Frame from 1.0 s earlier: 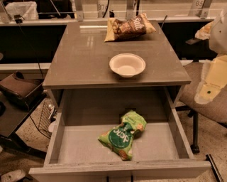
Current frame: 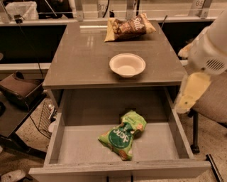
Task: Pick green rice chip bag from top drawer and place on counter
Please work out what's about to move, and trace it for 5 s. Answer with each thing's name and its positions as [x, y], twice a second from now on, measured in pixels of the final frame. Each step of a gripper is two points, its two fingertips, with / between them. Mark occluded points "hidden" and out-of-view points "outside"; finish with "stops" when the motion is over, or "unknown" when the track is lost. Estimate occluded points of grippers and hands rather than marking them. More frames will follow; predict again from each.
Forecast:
green rice chip bag: [123, 135] [123, 135] [123, 135] [123, 135] [123, 135] [120, 137] [118, 137] [118, 137] [117, 136] [120, 128] [129, 118]
robot gripper with yellow fingers: [179, 111]/[179, 54] [161, 127]/[163, 78] [151, 133]/[156, 87] [141, 139]/[147, 94] [127, 150]/[133, 107] [118, 148]/[124, 112] [117, 145]/[121, 117] [116, 144]/[120, 117] [115, 144]/[119, 117] [120, 133]/[125, 107] [132, 122]/[139, 94]

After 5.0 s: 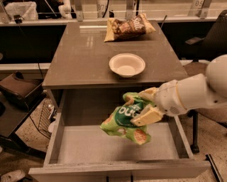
green rice chip bag: [129, 118] [134, 104] [124, 89] [102, 52] [86, 29] [74, 19] [67, 22] [73, 36] [73, 40] [74, 40] [77, 39]
robot gripper with yellow fingers: [132, 122]/[139, 94] [137, 108]/[144, 79] [128, 92]/[136, 63] [106, 53]/[115, 28] [87, 28]/[96, 8] [73, 18]/[82, 2] [66, 22]/[75, 5] [69, 35]/[78, 20] [70, 39]/[78, 25] [70, 39]/[77, 26] [72, 37]/[79, 25]

